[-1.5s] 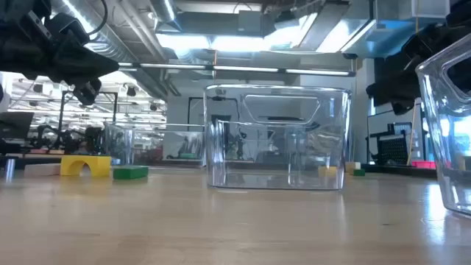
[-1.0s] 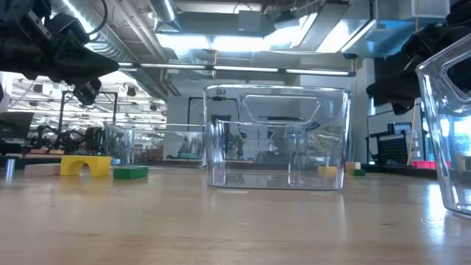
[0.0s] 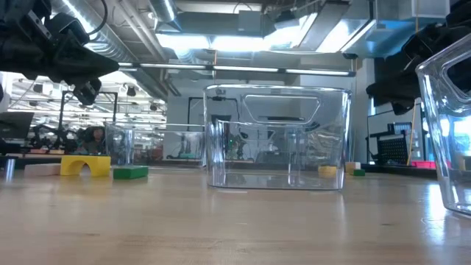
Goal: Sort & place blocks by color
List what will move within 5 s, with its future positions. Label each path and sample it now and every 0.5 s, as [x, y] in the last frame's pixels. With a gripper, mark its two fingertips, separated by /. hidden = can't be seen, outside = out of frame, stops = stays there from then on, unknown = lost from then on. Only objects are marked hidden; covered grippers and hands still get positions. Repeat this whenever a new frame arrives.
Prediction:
robot's left gripper: [118, 68]/[118, 68] [118, 68]/[118, 68] [118, 68]/[118, 68] [118, 68]/[118, 68] [118, 69]/[118, 69] [118, 68]/[118, 68] [118, 69]/[118, 69] [118, 69]/[118, 69] [118, 69]/[118, 69] [126, 27]/[126, 27] [121, 55]/[117, 40]

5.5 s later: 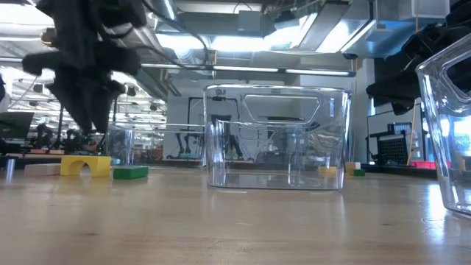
yellow arch block: [85, 166] [85, 166] [85, 166] [105, 140] [148, 67] [161, 14] [164, 4] [164, 4] [164, 4] [165, 5] [168, 9]
robot's left gripper: [103, 132]/[89, 131] [102, 158]/[82, 161] [96, 169]/[77, 173] [103, 151]/[92, 152] [173, 43]/[172, 37] [175, 3]/outside [175, 5]/outside [175, 5]/outside [175, 4]/outside [175, 9]/outside [177, 15]/[177, 4]

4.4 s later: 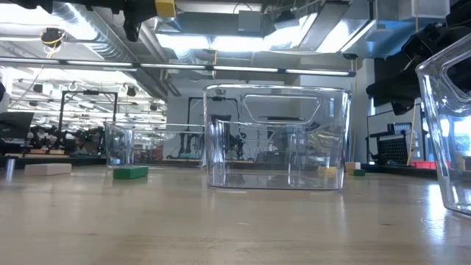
yellow arch block: [165, 4] [167, 8] [170, 11] [176, 20] [175, 78] [166, 133] [160, 153] [156, 158] [155, 160] stops
robot's left gripper: [175, 6]/outside [176, 13]/[176, 2] [177, 15]/[177, 4] [184, 26]/[186, 16] [181, 88]/[186, 85] [161, 140]/[167, 138] [161, 158]/[169, 157] [148, 159]/[158, 158] [150, 149]/[166, 148] [183, 79]/[194, 69] [179, 1]/outside

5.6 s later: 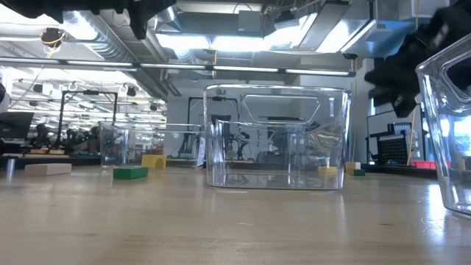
robot's right gripper: [363, 78]/[362, 80] [369, 9]/[368, 12] [338, 31]/[342, 44] [329, 57]/[341, 72] [321, 89]/[336, 101] [323, 132]/[341, 137] [323, 152]/[339, 158] [330, 157]/[333, 157] [323, 148]/[323, 148] [330, 161]/[330, 161] [322, 166]/[322, 166]

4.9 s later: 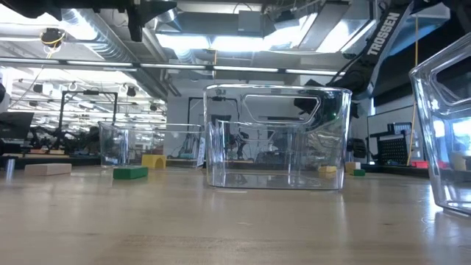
long flat yellow block: [327, 171] [336, 171] [336, 171] [325, 171] [313, 172] [344, 174] [358, 174] [359, 174] [361, 174] [334, 126] [277, 41]
clear plastic bin: [277, 137] [277, 137] [277, 137] [277, 137] [277, 137] [250, 131] stops
robot's left gripper: [176, 4]/outside [176, 5]/outside [176, 6]/outside [176, 6]/outside [176, 6]/outside [176, 6]/outside [176, 6]/outside [176, 8]/outside [176, 8]/outside [176, 6]/outside [192, 7]/outside
robot's right gripper: [321, 165]/[321, 165] [319, 170]/[319, 170] [339, 158]/[339, 158] [336, 166]/[336, 166] [313, 173]/[313, 173] [339, 149]/[340, 149] [351, 145]/[364, 149] [342, 171]/[366, 173] [356, 177]/[367, 177] [344, 137]/[352, 140] [268, 30]/[271, 41]

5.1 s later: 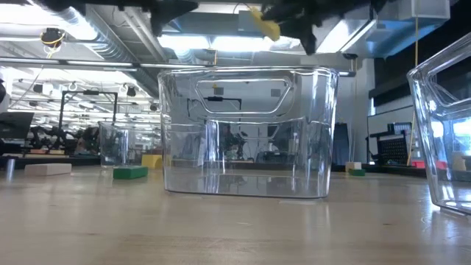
long flat yellow block: [265, 23] [256, 16] [248, 9] [241, 2] [236, 3] [215, 6] [199, 12] [175, 58] [151, 121] [144, 144] [143, 144]
robot's left gripper: [199, 5]/outside outside outside outside outside outside [197, 10]/outside [194, 41]/[195, 33] [153, 124]/[155, 123] [156, 143]/[158, 142] [154, 143]/[156, 143]
robot's right gripper: [262, 21]/[264, 32] outside/[244, 5] outside/[240, 2] outside/[234, 0] outside/[234, 2] outside/[257, 25] [282, 9]/[287, 36] [281, 10]/[288, 37] [280, 15]/[289, 39] stops

